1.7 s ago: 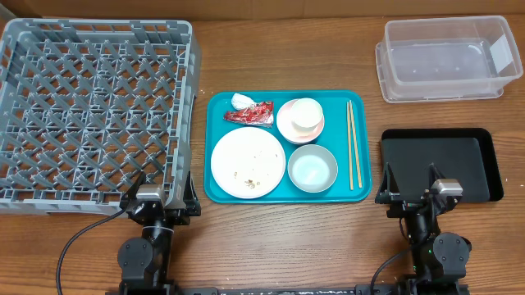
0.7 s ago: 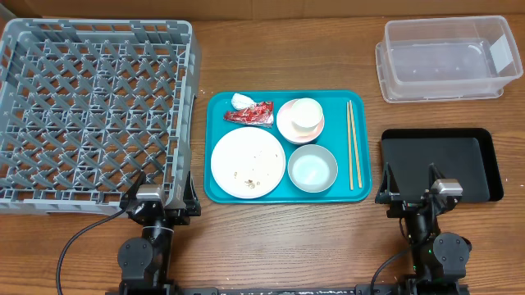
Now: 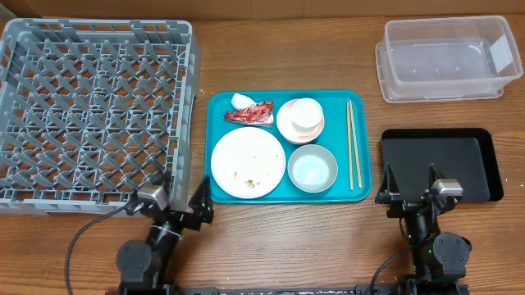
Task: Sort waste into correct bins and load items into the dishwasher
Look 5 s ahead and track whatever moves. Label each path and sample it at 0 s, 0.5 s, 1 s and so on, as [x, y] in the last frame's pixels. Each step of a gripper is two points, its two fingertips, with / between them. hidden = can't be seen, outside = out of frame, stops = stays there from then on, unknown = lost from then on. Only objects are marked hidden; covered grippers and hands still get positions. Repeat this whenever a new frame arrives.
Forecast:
robot's left gripper: [173, 171]/[208, 177] [190, 166]/[201, 185] [207, 147]/[242, 146] [249, 160]/[292, 159] [247, 135]/[291, 128] [258, 143]/[278, 139] [261, 146]/[279, 143] [272, 148]/[291, 144] [263, 152]/[280, 149] [296, 163]/[319, 164] [319, 162]/[346, 172]

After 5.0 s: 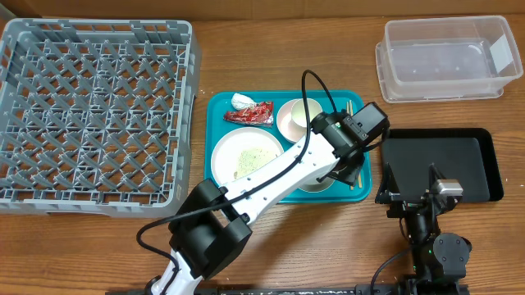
grey bowl: [313, 168] [313, 168] [313, 168] [313, 168] hidden [244, 89] [147, 36] [130, 49] [100, 61] [107, 68] [124, 72]
robot's left gripper: [319, 162]/[346, 172] [323, 165]/[344, 175] [321, 175]/[335, 182] [331, 181]/[331, 181] [345, 156]/[345, 156] [233, 52]/[233, 52] [150, 26]/[150, 26] [126, 39]/[126, 39] [86, 54]/[86, 54] [92, 55]/[92, 55] [113, 60]/[113, 60]

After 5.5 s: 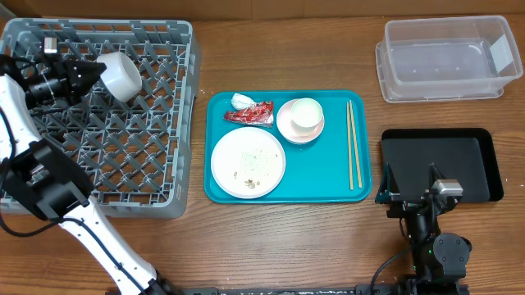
grey bowl: [120, 76] [116, 80] [113, 84] [113, 84] [113, 85] [113, 91] stops
robot's left gripper: [107, 67]/[107, 67] [100, 85]/[101, 85] [89, 88]/[89, 87] [88, 60]/[88, 60] [125, 70]/[125, 70] [101, 90]/[101, 90] [74, 92]/[74, 92] [157, 34]/[171, 23] [285, 79]/[312, 87] [308, 100]/[325, 111] [310, 118]/[321, 125]

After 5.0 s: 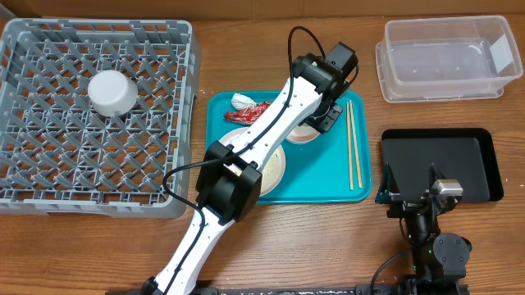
white cup: [306, 115] [250, 96] [194, 77] [149, 77] [133, 98] [116, 106] [113, 110] [121, 114] [130, 118] [132, 120] [124, 124]
robot's left gripper: [310, 118]/[321, 125] [321, 104]/[321, 104] [238, 50]/[238, 50] [144, 70]/[144, 70] [127, 88]/[127, 88] [101, 91]/[101, 91] [106, 102]/[106, 102] [112, 105]/[112, 104] [125, 103]/[125, 103] [123, 112]/[123, 107] [115, 116]/[115, 110]

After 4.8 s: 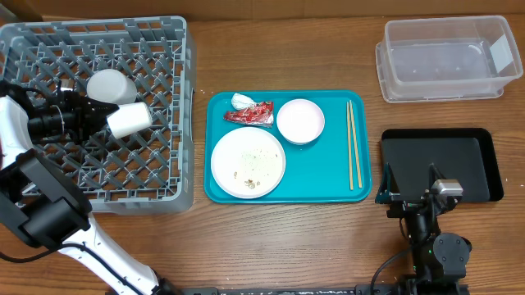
white cup: [129, 120] [117, 130] [117, 133] [116, 135] [115, 137] [114, 139] [112, 140] hidden [112, 140] stops
robot's left gripper: [119, 112]/[119, 109] [100, 143]/[103, 135] [70, 106]/[72, 103] [118, 114]/[118, 114] [104, 123]/[104, 123] [108, 127]/[108, 127] [92, 110]/[92, 109] [161, 74]/[171, 71] [274, 88]/[302, 96] [314, 111]/[334, 126] [296, 132]/[318, 153]

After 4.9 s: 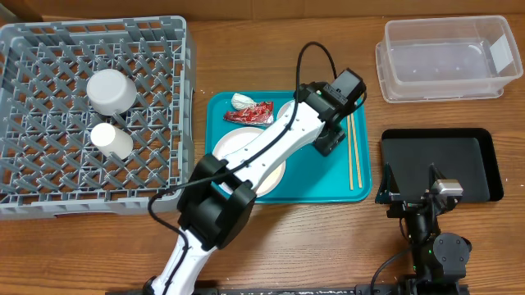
pink bowl: [300, 121] [300, 121] [300, 121] [288, 110] [227, 56] [119, 74] [69, 87] [75, 93] [69, 104] [67, 106] [64, 108]
robot's left gripper: [302, 126]/[323, 145] [306, 121]/[322, 135] [312, 135]/[321, 142] [318, 132]/[318, 132] [242, 47]/[242, 47] [91, 47]/[91, 47] [56, 67]/[56, 67] [60, 80]/[60, 80] [57, 94]/[57, 94] [58, 96]/[55, 93] [49, 108]/[44, 100]

